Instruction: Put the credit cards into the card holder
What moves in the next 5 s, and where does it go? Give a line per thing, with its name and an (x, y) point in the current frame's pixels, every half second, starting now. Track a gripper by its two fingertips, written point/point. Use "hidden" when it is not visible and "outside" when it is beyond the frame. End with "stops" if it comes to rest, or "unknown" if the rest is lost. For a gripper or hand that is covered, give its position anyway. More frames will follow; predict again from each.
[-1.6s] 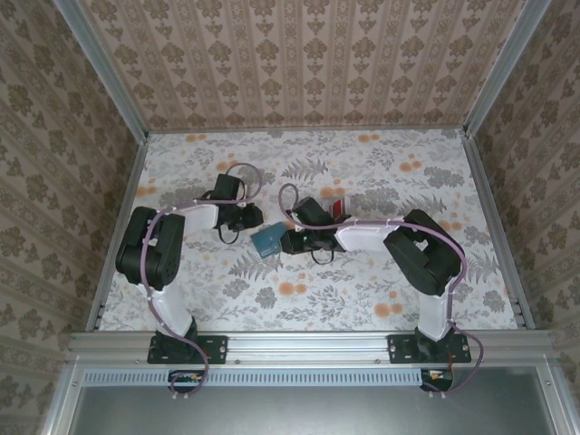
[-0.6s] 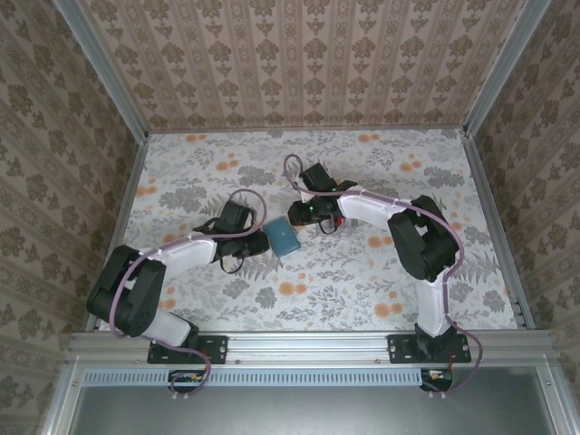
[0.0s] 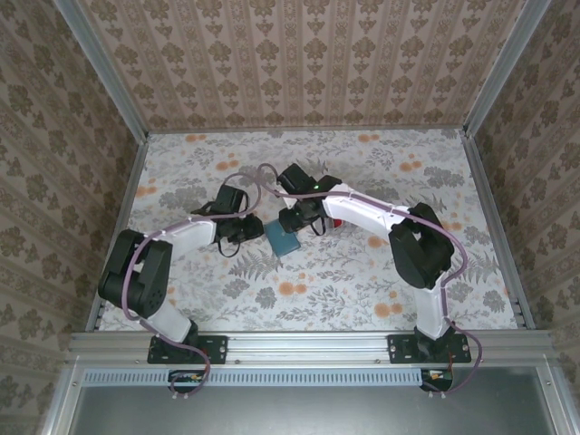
robot's left gripper: (254, 233)/(260, 231) (256, 236)/(261, 234) (256, 236)/(261, 234) (257, 236)/(263, 234) (264, 236)/(270, 234) stops
robot's right gripper: (288, 225)/(296, 220) (292, 229)/(298, 226) (291, 229)/(297, 225) (293, 229)/(294, 228) (292, 230)/(294, 229) (293, 226)/(296, 224) (294, 228)/(300, 225) stops

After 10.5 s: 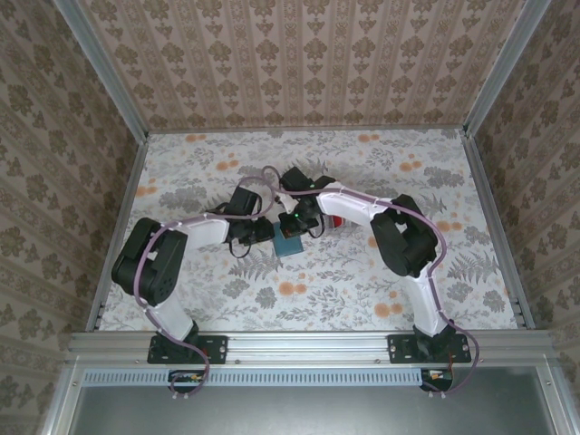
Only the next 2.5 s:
robot's left gripper: (264, 236)/(270, 234) (245, 225)/(253, 222) (208, 219)/(219, 214) (155, 226)/(186, 209) (163, 213)/(195, 206) (173, 213)/(204, 211)
robot's right gripper: (287, 236)/(288, 236) (286, 237)/(291, 235) (290, 213)/(304, 206) (378, 187)/(408, 186) (399, 203)/(432, 206) (393, 199)/(425, 201)

